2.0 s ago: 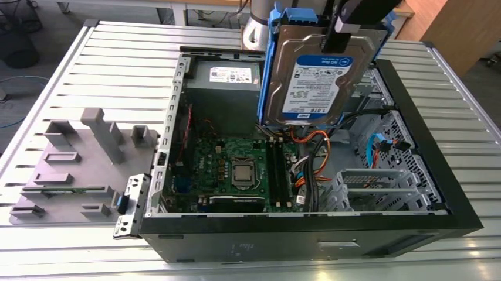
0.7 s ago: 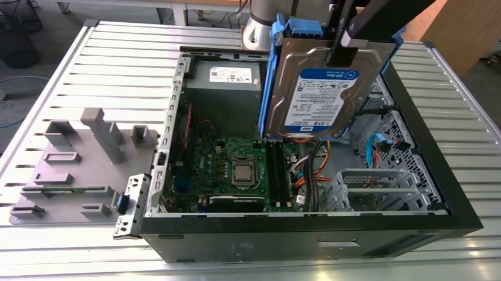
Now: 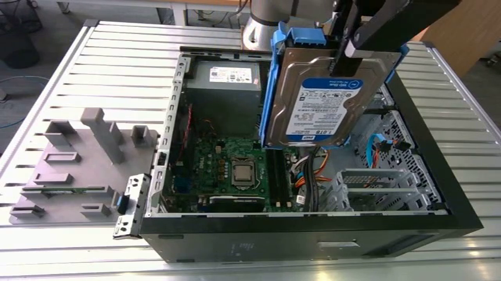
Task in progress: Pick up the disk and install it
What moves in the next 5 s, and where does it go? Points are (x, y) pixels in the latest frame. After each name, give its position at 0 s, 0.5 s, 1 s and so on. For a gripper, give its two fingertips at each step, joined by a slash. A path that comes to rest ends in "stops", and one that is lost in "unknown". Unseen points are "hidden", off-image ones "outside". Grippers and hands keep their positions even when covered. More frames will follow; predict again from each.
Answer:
hard disk in blue caddy: (326, 95) (326, 96) (326, 98) (325, 102) (324, 106) (323, 110) (322, 114) (322, 120) (324, 124) (330, 127) (339, 128)
gripper: (328, 55)/(335, 73) (328, 55)/(335, 73) (328, 57)/(334, 75) (326, 63)/(332, 81) (324, 69)/(330, 87) (324, 72)/(329, 90) (325, 77)/(331, 95) (326, 82)/(332, 102) (327, 88)/(333, 107) (331, 89)/(337, 109) (342, 90)/(349, 110)

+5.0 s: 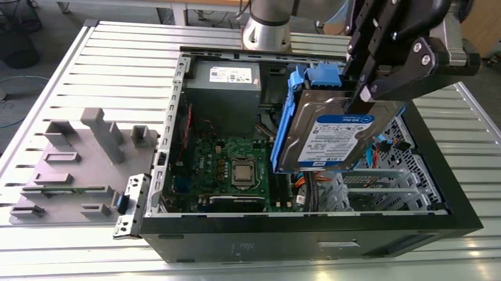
hard disk in blue caddy: (339, 128) (350, 129) (362, 130) (373, 131) (385, 132) (392, 133) (398, 135) (404, 136) (410, 138) stops
gripper: (342, 90)/(349, 110) (356, 91)/(364, 110) (371, 92)/(380, 111) (387, 93)/(396, 112) (401, 93)/(411, 112) (415, 94)/(426, 113) (428, 95)/(440, 113) (438, 96)/(450, 114) (437, 100)/(449, 119) (437, 103)/(449, 122) (437, 106)/(449, 124)

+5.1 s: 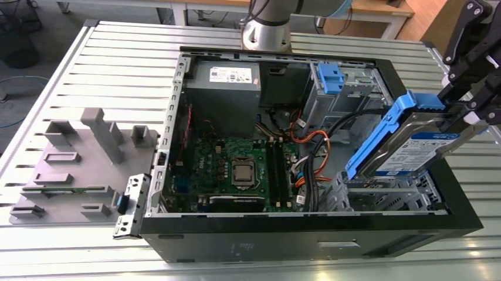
hard disk in blue caddy: (411, 142) (409, 144) (409, 144) (408, 145) (408, 146) (407, 147) (406, 148) (405, 149) (403, 152) (399, 156) (396, 160)
gripper: (437, 107)/(448, 125) (435, 109)/(446, 127) (434, 110)/(446, 128) (434, 111)/(445, 129) (434, 112)/(445, 130) (434, 113)/(444, 131) (433, 114)/(443, 132) (432, 115)/(442, 133) (427, 120)/(437, 138) (423, 125)/(432, 143) (418, 130)/(427, 148)

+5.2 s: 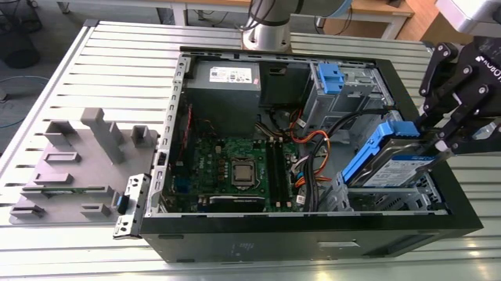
hard disk in blue caddy: (395, 162) (392, 164) (389, 167) (387, 169) (384, 172) (381, 176) (378, 179) (376, 182) (374, 184) stops
gripper: (417, 132)/(426, 150) (412, 137)/(421, 154) (408, 141)/(416, 158) (404, 145)/(412, 162) (401, 149)/(408, 166) (397, 153)/(404, 170) (394, 157)/(401, 173) (390, 161)/(397, 177) (387, 164)/(394, 180) stops

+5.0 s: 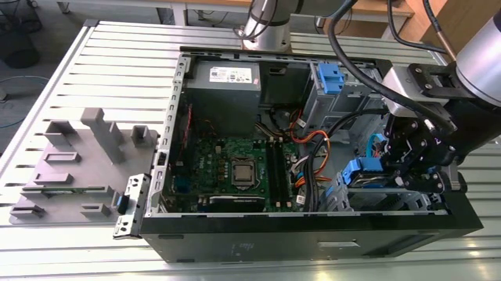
hard disk in blue caddy: (373, 186) (369, 191) stops
gripper: (386, 166)/(392, 182) (385, 164)/(393, 185) (386, 164)/(394, 184) (387, 164)/(395, 184) (387, 163)/(396, 184) (388, 163)/(396, 183) (388, 163)/(396, 183) (388, 162)/(396, 183) (392, 158)/(400, 179) (396, 154)/(405, 175) (398, 152)/(407, 173)

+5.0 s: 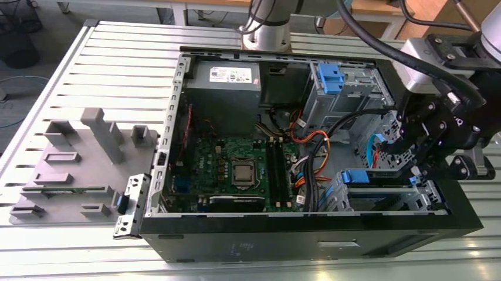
gripper: (398, 152)/(407, 173) (396, 148)/(405, 169) (393, 141)/(401, 162) (390, 138)/(398, 158) (387, 135)/(395, 154) (387, 135)/(395, 153) (387, 135)/(395, 154) (387, 135)/(395, 154) (386, 137)/(394, 155) (385, 139)/(393, 157) (386, 141)/(394, 159)

